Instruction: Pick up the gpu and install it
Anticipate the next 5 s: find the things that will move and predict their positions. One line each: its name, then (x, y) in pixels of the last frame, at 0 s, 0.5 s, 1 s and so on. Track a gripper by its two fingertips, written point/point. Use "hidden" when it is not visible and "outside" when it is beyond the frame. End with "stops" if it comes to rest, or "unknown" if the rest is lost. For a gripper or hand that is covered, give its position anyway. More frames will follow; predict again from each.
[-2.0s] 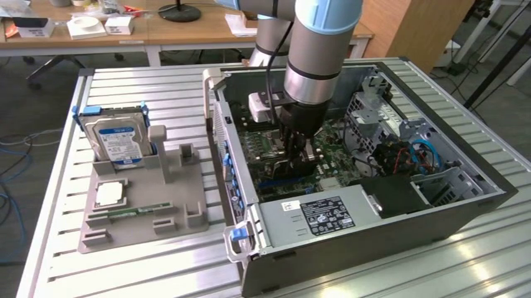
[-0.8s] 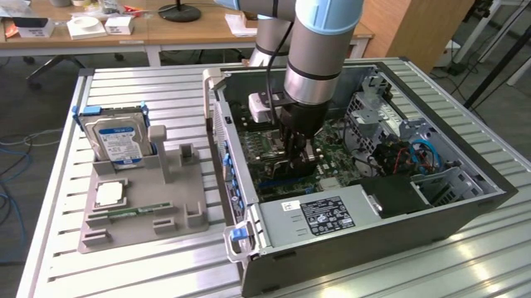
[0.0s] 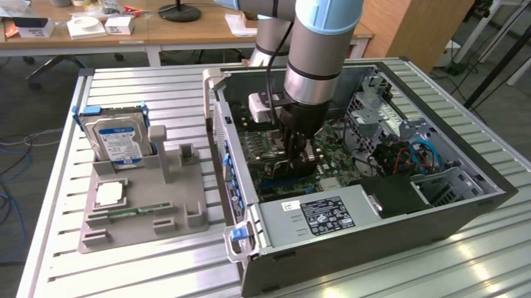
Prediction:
gripper: (288, 165)/(291, 171) (288, 165)/(291, 171) (288, 163)/(292, 172) (288, 161)/(292, 170) (289, 158)/(293, 167) (289, 155)/(293, 164) (290, 151)/(294, 161) (290, 148)/(295, 157) (291, 144)/(296, 153) (292, 139)/(297, 149) (293, 134)/(298, 143)

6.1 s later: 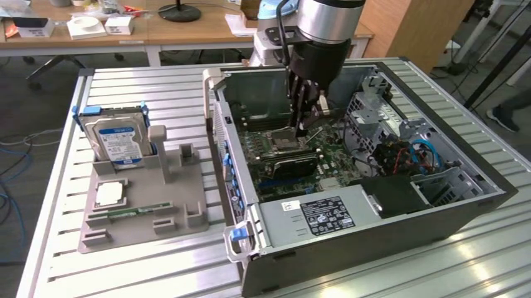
gripper: (294, 126)/(299, 136) (294, 126)/(299, 136) (294, 126)/(299, 136) (296, 129)/(298, 133) (297, 131)/(297, 131) (296, 132)/(296, 132) (295, 136)/(295, 136) (294, 139)/(294, 140) (293, 143)/(294, 143) stops

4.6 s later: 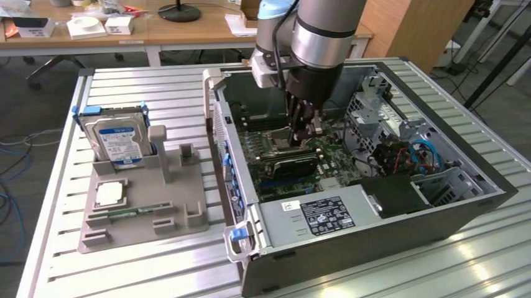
gripper: (294, 144)/(294, 144) (294, 144)/(294, 144) (293, 147)/(293, 148) (292, 150)/(292, 150) (293, 151)/(293, 151) (292, 152)/(292, 152) (292, 154)/(292, 154) stops

